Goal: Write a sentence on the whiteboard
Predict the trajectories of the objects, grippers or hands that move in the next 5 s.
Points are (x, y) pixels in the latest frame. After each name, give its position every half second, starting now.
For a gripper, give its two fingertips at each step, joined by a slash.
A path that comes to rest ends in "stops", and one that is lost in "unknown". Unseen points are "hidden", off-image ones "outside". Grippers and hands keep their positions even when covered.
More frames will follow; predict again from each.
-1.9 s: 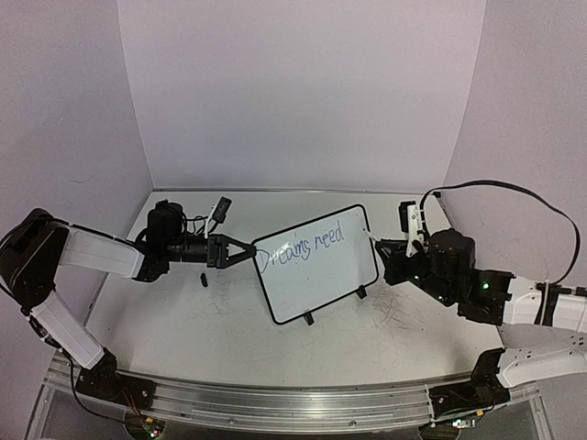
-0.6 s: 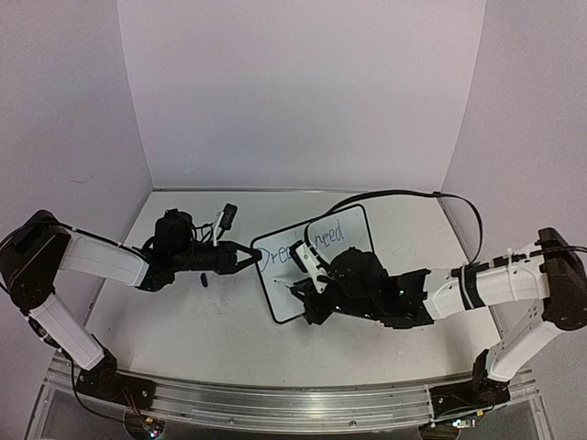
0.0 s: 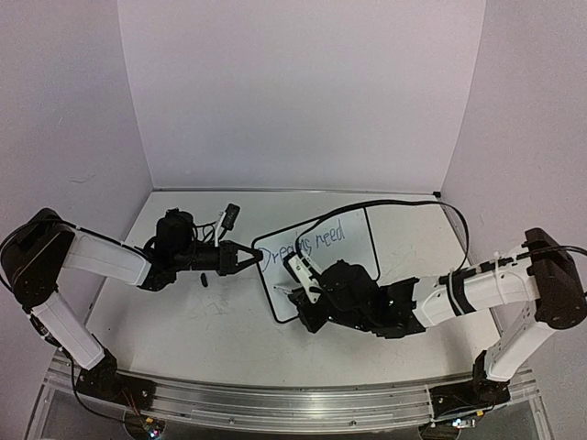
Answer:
white marker pen: (290, 292) (292, 292) (291, 294) (287, 300) (288, 301) (290, 298) (292, 296) (292, 296) (294, 296) (298, 292) (301, 284)
right gripper: (289, 297)/(293, 291) (291, 296)/(294, 290) (290, 298)/(293, 291) (286, 304)/(290, 298) (287, 304)/(291, 298) (289, 302)/(293, 295) (290, 300)/(294, 293) (290, 300)/(294, 293) (292, 300)/(296, 294) (297, 296)/(301, 290) (300, 288)/(304, 282)

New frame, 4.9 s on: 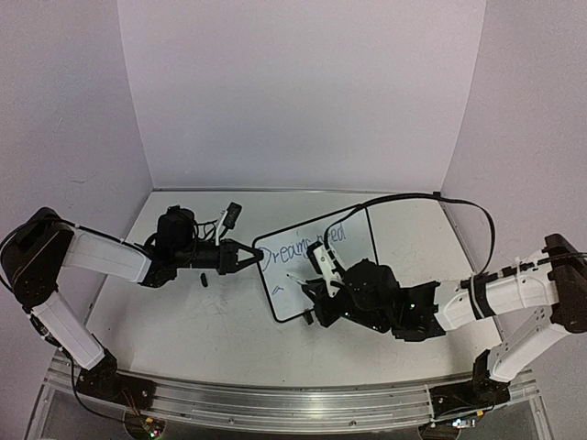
white marker pen: (303, 282) (297, 287) (297, 287) (298, 288) (299, 290) (298, 291) (297, 293) (298, 293) (298, 293) (298, 293) (307, 293)

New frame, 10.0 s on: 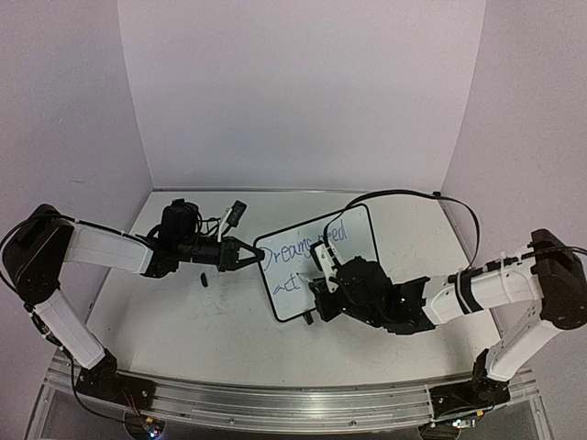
white marker pen: (311, 283) (313, 285) (314, 286) (312, 286) (313, 288) (314, 292) (319, 285) (317, 283) (316, 284) (318, 290) (321, 291)
right gripper: (309, 286)/(313, 280) (311, 288)/(316, 282) (313, 289)/(316, 282) (311, 289)/(315, 282) (311, 291)/(316, 285) (313, 295)/(317, 288) (317, 288)/(321, 282) (315, 285)/(320, 279) (314, 287)/(319, 280) (316, 293)/(321, 287) (319, 294)/(323, 287)

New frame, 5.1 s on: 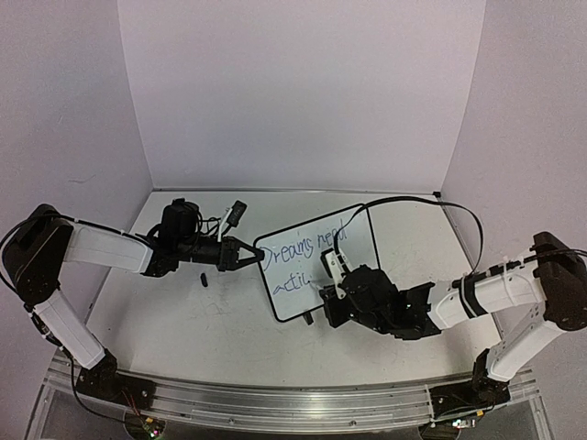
white marker pen: (321, 291) (321, 284) (323, 283) (325, 279) (322, 280) (320, 281) (320, 281) (320, 282) (323, 281) (324, 286) (328, 290)
right gripper: (319, 293)/(324, 287) (319, 287)/(323, 280) (321, 286)/(325, 280) (323, 282)/(327, 276) (320, 283)/(324, 277) (318, 283)/(322, 278) (318, 284)/(322, 279) (318, 285)/(322, 279) (320, 284)/(324, 278) (322, 289)/(326, 283) (326, 292)/(330, 287)

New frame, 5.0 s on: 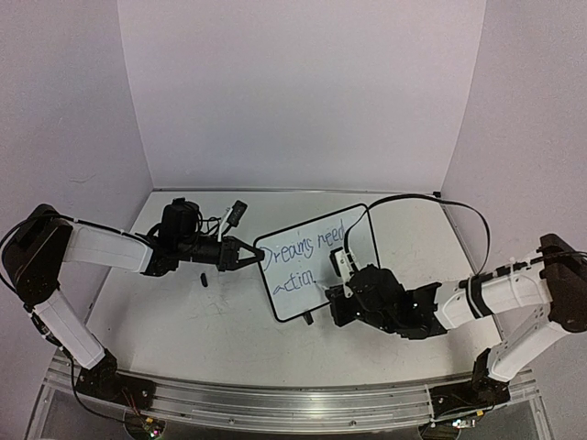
white marker pen: (328, 290) (336, 278) (338, 277) (338, 276) (336, 280) (335, 285) (335, 287) (334, 278) stops
right gripper: (326, 292)/(330, 287) (334, 282)/(339, 276) (336, 280)/(341, 274) (336, 279)/(341, 273) (334, 282)/(339, 277) (333, 288)/(338, 283) (333, 290)/(338, 284) (331, 281)/(336, 276) stops

